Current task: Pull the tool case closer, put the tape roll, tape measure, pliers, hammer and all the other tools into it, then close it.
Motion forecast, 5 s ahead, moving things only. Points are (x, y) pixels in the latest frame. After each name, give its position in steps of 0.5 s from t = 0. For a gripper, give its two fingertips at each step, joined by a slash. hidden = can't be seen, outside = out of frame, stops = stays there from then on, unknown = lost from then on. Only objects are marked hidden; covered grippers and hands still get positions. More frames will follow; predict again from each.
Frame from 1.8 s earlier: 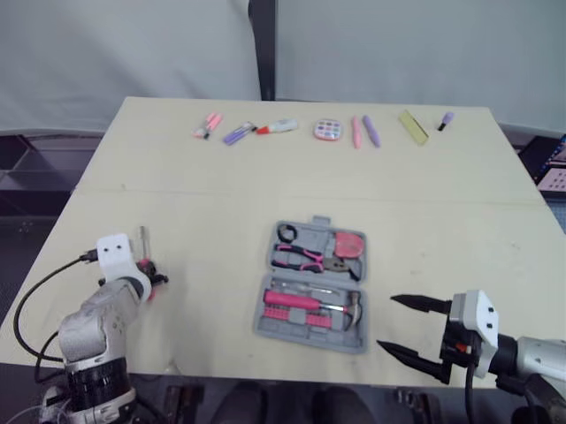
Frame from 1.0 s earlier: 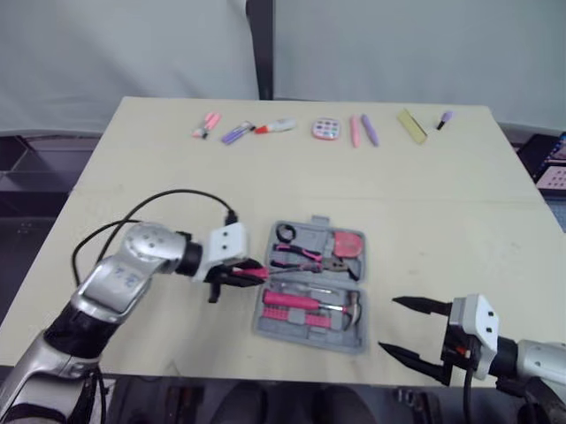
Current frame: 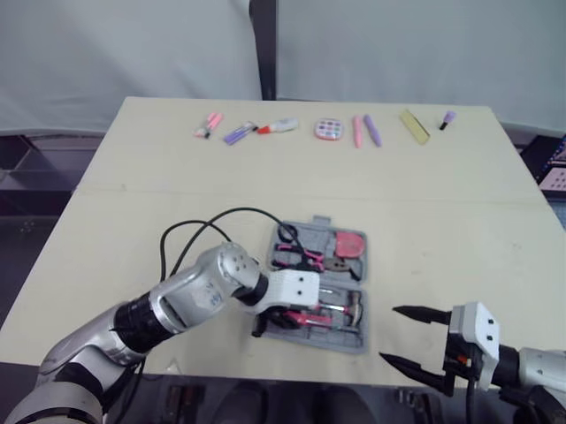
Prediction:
pink-handled screwdriver: (303, 321) (304, 324) (305, 328) (305, 331) (303, 333) stops
left gripper: (301, 314)/(301, 326) (304, 319)/(305, 330) (308, 323)/(309, 334) (311, 325)/(312, 339) (311, 316)/(311, 340) (318, 307)/(316, 312) (314, 319)/(312, 323) (308, 325)/(307, 329) (307, 326)/(306, 331) (301, 316)/(300, 320) (285, 289)/(284, 294)
right gripper: (392, 308)/(378, 352) (393, 308)/(380, 352) (395, 308)/(382, 352) (396, 308)/(383, 352) (396, 308)/(383, 352) (397, 303)/(382, 347) (398, 297)/(383, 341) (402, 296)/(385, 339) (405, 297)/(388, 339) (407, 295)/(389, 336) (406, 287)/(387, 328)

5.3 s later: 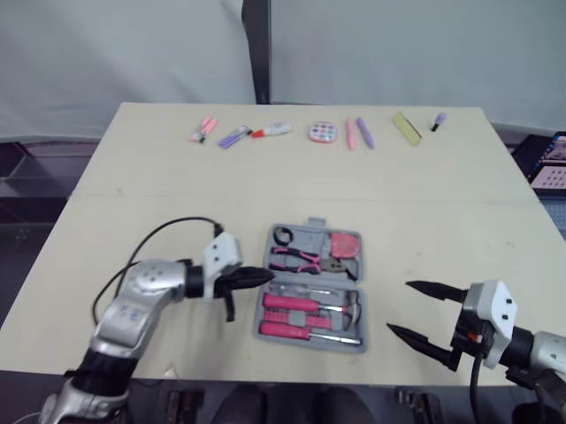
pink-handled screwdriver: (299, 333) (302, 332) (302, 332) (301, 332) (299, 332) (298, 332) (299, 331) (302, 336) (302, 350) (302, 360) (303, 365)
grey tool case: (311, 288) (316, 288) (315, 288) (314, 288) (312, 287) (310, 287) (311, 287) (313, 289) (312, 300) (312, 308) (311, 312)
black tape roll: (283, 236) (287, 236) (286, 236) (284, 236) (283, 236) (281, 236) (282, 236) (281, 238) (279, 247) (276, 254) (273, 258)
pink tape measure: (344, 246) (348, 246) (348, 246) (346, 245) (344, 245) (342, 245) (343, 244) (342, 246) (342, 254) (340, 260) (338, 262)
pink and black pliers: (306, 262) (310, 262) (310, 262) (308, 262) (307, 262) (305, 261) (306, 261) (306, 264) (304, 274) (303, 281) (301, 284)
pink-handled hammer: (313, 306) (317, 306) (316, 306) (314, 306) (313, 306) (311, 306) (313, 305) (314, 308) (313, 320) (312, 329) (312, 333)
clear tester screwdriver: (300, 289) (303, 289) (303, 289) (301, 289) (300, 289) (299, 289) (300, 288) (300, 291) (299, 303) (299, 311) (298, 315)
left gripper: (275, 273)/(274, 277) (216, 311)/(215, 314) (215, 309)/(215, 313) (229, 298)/(229, 301) (247, 283)/(247, 287) (264, 269)/(264, 273) (269, 270)/(269, 274) (271, 275)/(271, 279) (269, 287)/(269, 290) (267, 295)/(267, 299) (266, 300)/(266, 304)
right gripper: (405, 283)/(386, 323) (392, 306)/(371, 343) (390, 310)/(368, 343) (385, 303)/(370, 327) (380, 292)/(373, 306) (374, 282)/(376, 286) (361, 281)/(363, 285) (355, 283)/(356, 286) (355, 293)/(356, 297) (355, 300)/(356, 303) (354, 302)/(356, 306)

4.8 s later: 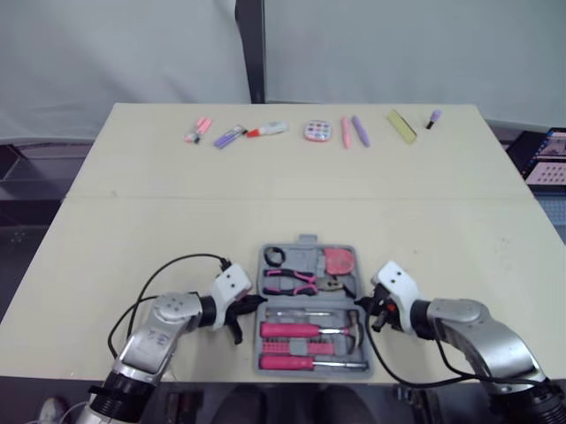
black tape roll: (274, 256) (273, 258) (273, 260) (274, 260) (275, 259) (275, 259) (273, 259) (274, 259) (272, 259) (270, 265) (269, 275)
pink tape measure: (339, 261) (338, 263) (337, 264) (339, 265) (341, 264) (341, 264) (339, 263) (339, 263) (337, 263) (342, 268) (352, 276)
left gripper: (266, 298)/(266, 301) (266, 301)/(266, 305) (265, 303)/(265, 306) (250, 302)/(250, 305) (250, 321)/(250, 325) (276, 357)/(275, 361) (284, 359)/(283, 363) (285, 356)/(284, 361) (287, 353)/(286, 358) stops
right gripper: (354, 301)/(356, 304) (354, 303)/(355, 307) (353, 305)/(355, 308) (364, 300)/(365, 303) (373, 283)/(368, 289) (368, 262)/(355, 271) (351, 263)/(345, 261) (347, 263)/(337, 257) (343, 262)/(332, 255) (349, 262)/(336, 267) (361, 263)/(345, 288)

